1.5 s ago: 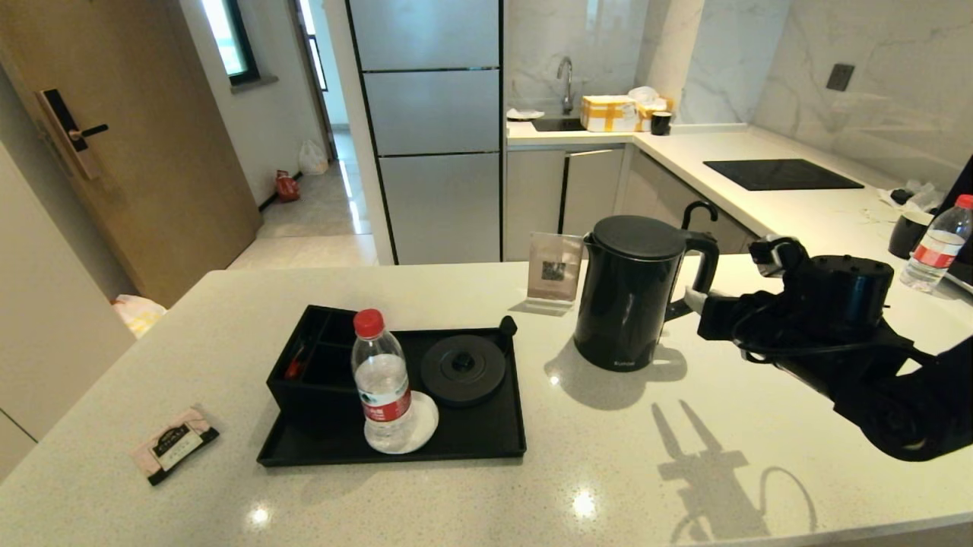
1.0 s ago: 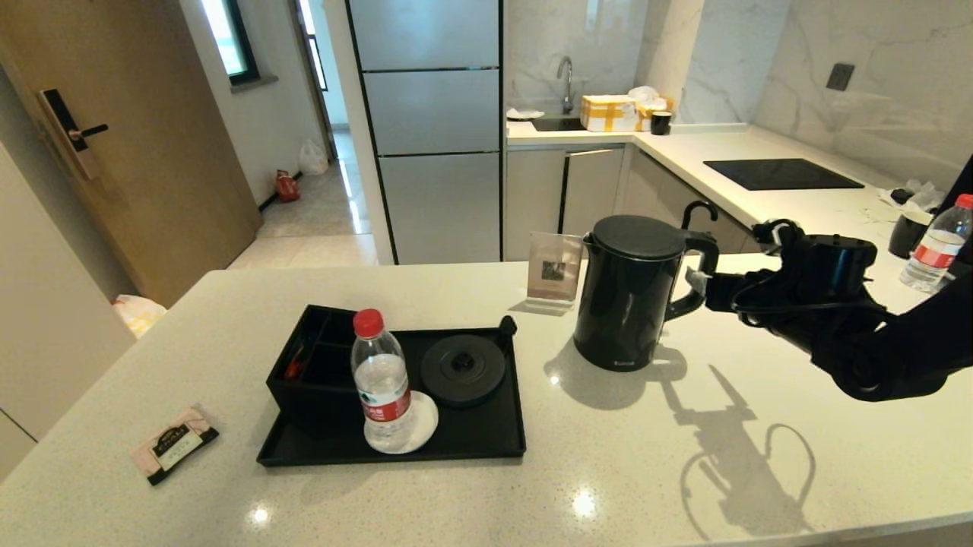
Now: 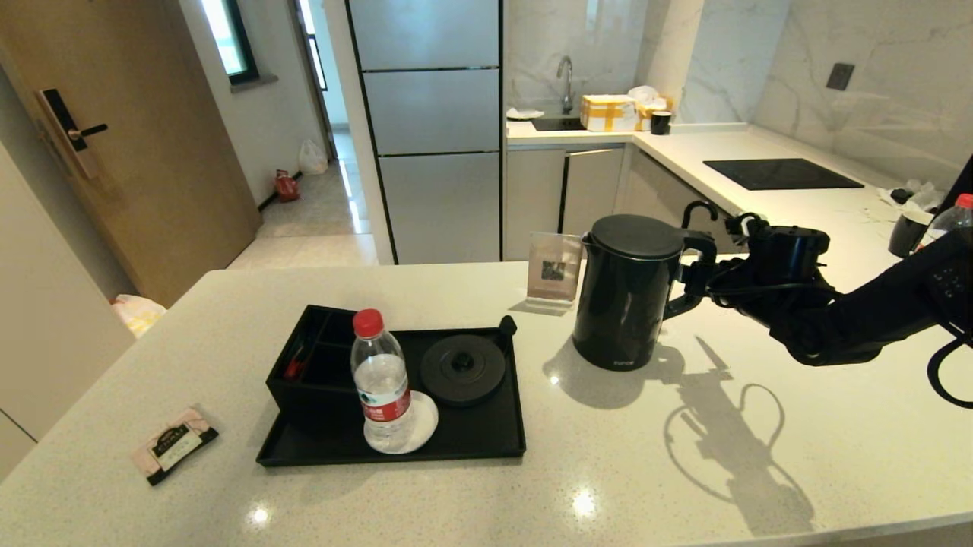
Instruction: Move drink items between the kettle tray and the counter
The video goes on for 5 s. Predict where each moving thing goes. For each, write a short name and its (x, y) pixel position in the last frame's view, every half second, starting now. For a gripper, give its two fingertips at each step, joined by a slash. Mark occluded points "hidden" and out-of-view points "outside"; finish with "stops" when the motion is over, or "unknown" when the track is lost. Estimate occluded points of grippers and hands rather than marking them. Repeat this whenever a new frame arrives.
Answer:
black electric kettle: (634, 292) (634, 286) (634, 280) (575, 276) (512, 267) (490, 291) (467, 310) (461, 315) stops
robot's right gripper: (665, 261)/(712, 263) (681, 263)/(693, 264) (677, 251)/(690, 252) (628, 238)/(641, 238) (564, 227)/(578, 227) (543, 246)/(557, 246) (522, 268)/(537, 267) (516, 277)/(531, 276) (505, 278)/(544, 276) (501, 285)/(554, 280) (513, 285)/(573, 279)

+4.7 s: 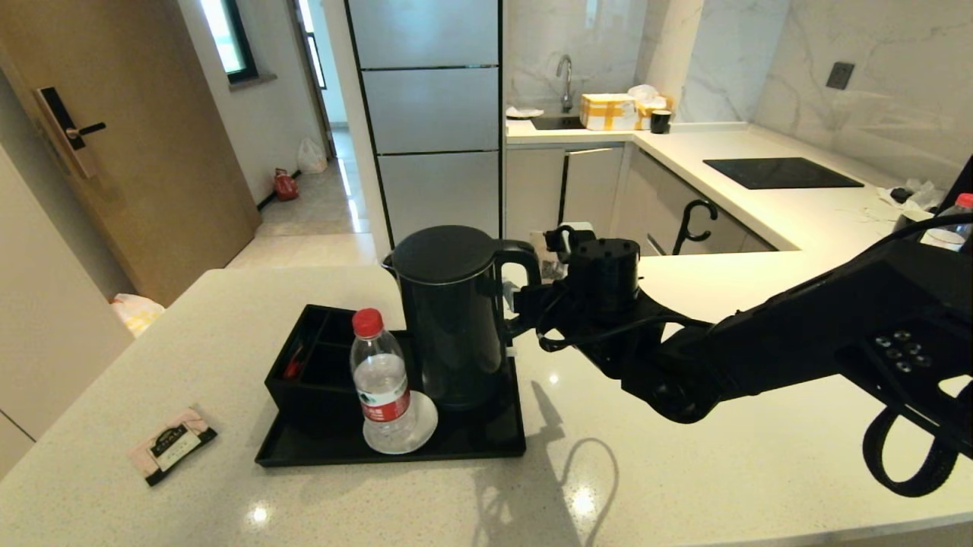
robot's right gripper: (502, 285)/(559, 279) (526, 276)/(588, 271) (558, 257)/(616, 252) (777, 231)/(779, 231) outside outside outside outside stops

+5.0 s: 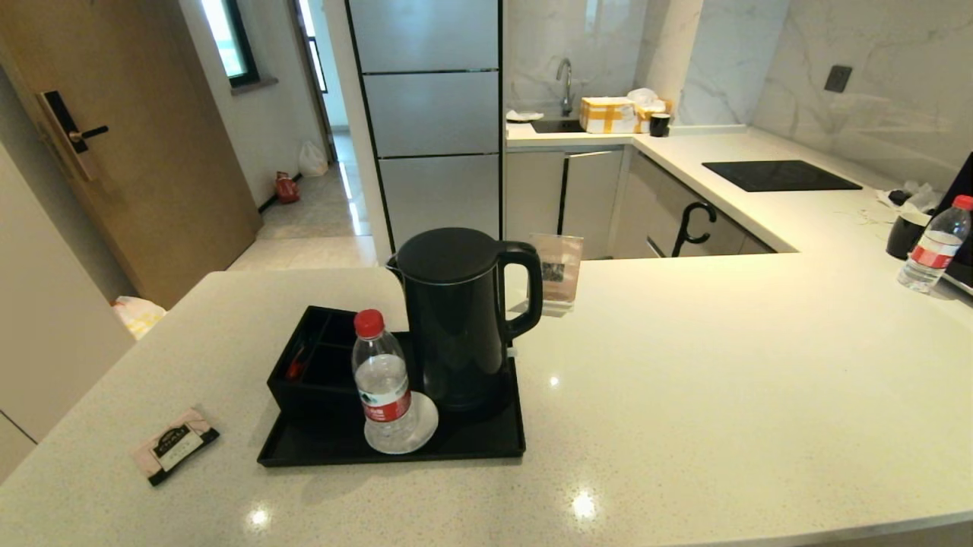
pink and black tea packet: (176, 445) (176, 445) (176, 445) (176, 445) (176, 445) (176, 445) (177, 444) (176, 442) (179, 433) (201, 376) (258, 324)
robot's left gripper: outside (100, 455)/(104, 454) (164, 442)/(171, 439) (166, 443)/(220, 423) (152, 455)/(226, 427) (151, 453)/(230, 423) (170, 443)/(223, 422) (187, 438)/(199, 433) (195, 423)/(203, 419) (208, 366)/(215, 362) (283, 310)/(291, 308)

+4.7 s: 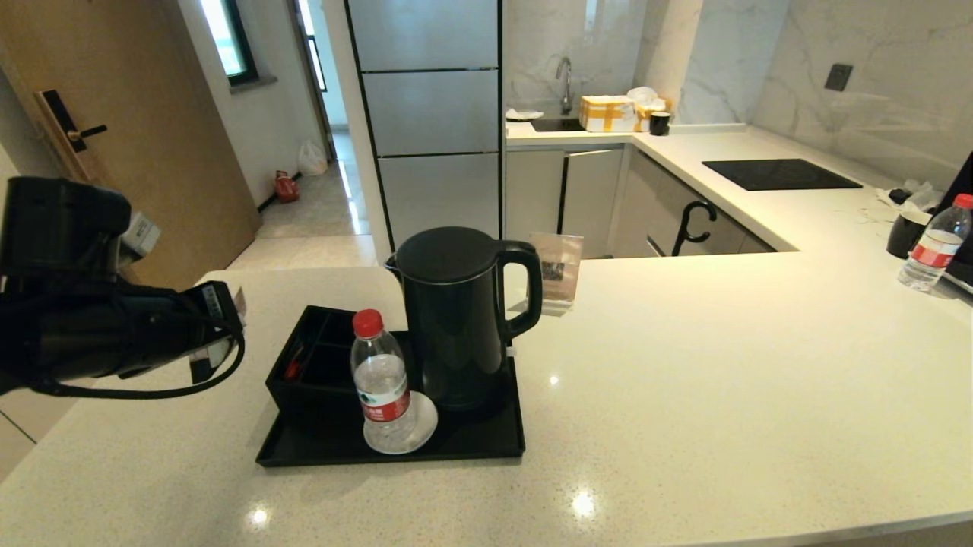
pink and black tea packet: (216, 336) (293, 314) (321, 309) (301, 311) (322, 322) (336, 330) (339, 339) (340, 344) (342, 350) stops
robot's left gripper: (230, 322)/(238, 319) (308, 302)/(315, 300) (333, 299)/(339, 295) (312, 298)/(316, 294) (334, 307)/(338, 302) (344, 319)/(347, 314) (344, 332)/(355, 317) (335, 337)/(360, 300) (293, 306)/(319, 252) (194, 265)/(217, 233) outside

